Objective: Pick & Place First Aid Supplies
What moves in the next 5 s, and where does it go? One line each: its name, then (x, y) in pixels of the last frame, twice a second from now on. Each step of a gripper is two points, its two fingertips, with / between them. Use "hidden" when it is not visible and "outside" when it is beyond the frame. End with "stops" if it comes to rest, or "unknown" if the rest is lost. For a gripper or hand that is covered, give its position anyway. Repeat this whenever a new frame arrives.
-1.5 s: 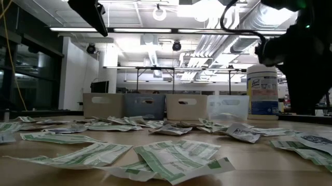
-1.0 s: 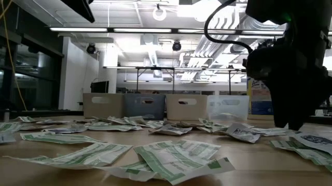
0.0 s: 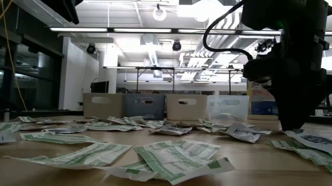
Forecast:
white wipe packet: (291, 132) (273, 111) (254, 90) (237, 75) (225, 82) (219, 90) (221, 101) hidden hidden hidden hidden
robot's left gripper: (77, 23)/(71, 21) (77, 23)/(71, 21) (79, 22)/(74, 19) (85, 20)/(80, 18) (85, 20)/(80, 18) (82, 18)/(76, 16) (82, 18)/(76, 15) (82, 18)/(76, 15) (82, 18)/(76, 15) (81, 17)/(74, 15) (72, 20)/(63, 16)
robot's right gripper: (290, 142)/(294, 142) (295, 131)/(295, 131) (275, 75)/(275, 75) (246, 69)/(246, 69) (229, 76)/(229, 76) (219, 85)/(219, 85) (220, 95)/(220, 95) (222, 96)/(222, 95) (221, 79)/(225, 81) (216, 46)/(220, 52) (232, 39)/(238, 45)

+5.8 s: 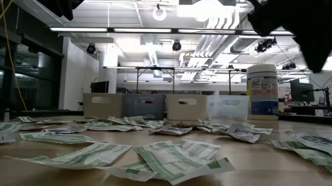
white wipe packet: hidden hidden hidden hidden hidden hidden (290, 83) (249, 78) (231, 85) (219, 85) (220, 93)
robot's left gripper: (70, 19)/(60, 15) (70, 18)/(60, 15) (67, 19)/(57, 16) (67, 19)/(57, 15) (67, 19)/(58, 16) (68, 19)/(58, 16) (69, 18)/(60, 15) (72, 18)/(62, 15) (82, 15)/(75, 12) (89, 16)/(85, 12) (89, 15)/(85, 11)
robot's right gripper: (317, 69)/(321, 72) outside outside outside outside outside (296, 81)/(296, 81) (249, 78)/(249, 78) (235, 85)/(235, 85) (219, 84)/(219, 84) (219, 91)/(219, 91)

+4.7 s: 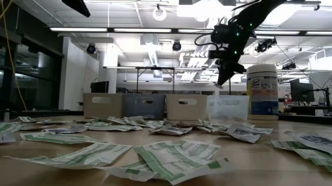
white wipe packet: (218, 86) (220, 98) hidden hidden hidden hidden hidden hidden hidden hidden hidden
green and white bandage packet: (220, 125) (220, 125) (220, 125) (220, 125) (220, 125) (220, 125) (220, 125) (220, 125) (219, 124) (217, 122) (223, 107)
robot's left gripper: (89, 16)/(85, 12) (89, 14)/(85, 11) (87, 11)/(81, 7) (79, 2)/outside outside (60, 4)/outside outside (46, 2)/outside (50, 7)/outside stops
robot's right gripper: (218, 86)/(218, 86) (222, 93)/(221, 92) (221, 90)/(222, 89) (225, 81)/(230, 84) (231, 78)/(240, 81) (240, 102)/(248, 103) (237, 110)/(242, 111) (242, 129)/(245, 130) (240, 130)/(243, 132) (242, 131)/(242, 131) (237, 101)/(237, 101)

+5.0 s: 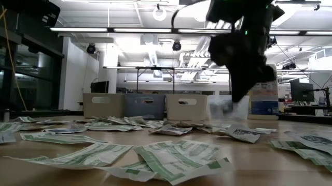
green and white bandage packet: (223, 107) (210, 76) (200, 74) (187, 77) (184, 93) hidden hidden hidden hidden hidden hidden
robot's left gripper: (50, 8)/(37, 0) (50, 8)/(38, 0) (53, 10)/(41, 2) (59, 15)/(50, 9) (61, 16)/(52, 10) (61, 16)/(52, 10) (60, 16)/(52, 10) (60, 16)/(52, 9) (57, 17)/(48, 10) stops
robot's right gripper: (237, 101)/(237, 101) (222, 72)/(222, 72) (204, 69)/(204, 69) (194, 76)/(194, 76) (189, 93)/(189, 93) (188, 94)/(189, 94) (183, 83)/(190, 89) (186, 77)/(191, 83) (201, 77)/(203, 83) (220, 80)/(217, 84) (215, 100)/(212, 101)

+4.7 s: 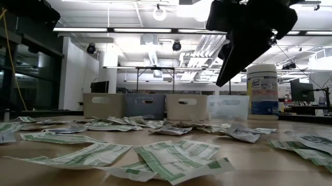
green and white bandage packet: (203, 126) (203, 125) (204, 124) (205, 124) (205, 124) (205, 125) (206, 120) (205, 109) (201, 95) (187, 84) (187, 86)
robot's left gripper: (57, 17)/(48, 10) (57, 17)/(48, 10) (58, 17)/(48, 11) (57, 20)/(48, 14) (58, 21)/(49, 15) (58, 21)/(49, 15) (57, 22)/(49, 16) (57, 23)/(48, 17) (57, 23)/(48, 17) (60, 27)/(53, 22) (62, 31)/(56, 27)
robot's right gripper: (223, 81)/(219, 85) (207, 107)/(205, 105) (208, 119)/(204, 114) (211, 129)/(208, 126) (221, 139)/(219, 136) (222, 138)/(220, 136) (219, 132)/(219, 132) (211, 108)/(211, 108) (207, 94)/(207, 94) (193, 84)/(193, 84) (193, 86)/(193, 86)

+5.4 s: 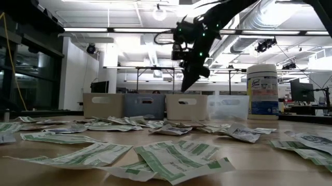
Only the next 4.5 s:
robot's left gripper: (63, 31)/(57, 27) (63, 31)/(57, 27) (63, 32)/(57, 28) (61, 31)/(55, 27) (55, 30)/(47, 24) (44, 23)/(32, 16) (38, 27)/(25, 20) (37, 28)/(23, 20) (34, 31)/(20, 24) (32, 33)/(18, 25)
robot's right gripper: (184, 91)/(184, 91) (186, 97)/(186, 97) (187, 97)/(187, 96) (183, 69)/(185, 73) (177, 62)/(179, 65) (178, 70)/(180, 72) (170, 87)/(172, 88) (167, 110)/(167, 108) (173, 121)/(173, 118) (172, 132)/(173, 129)

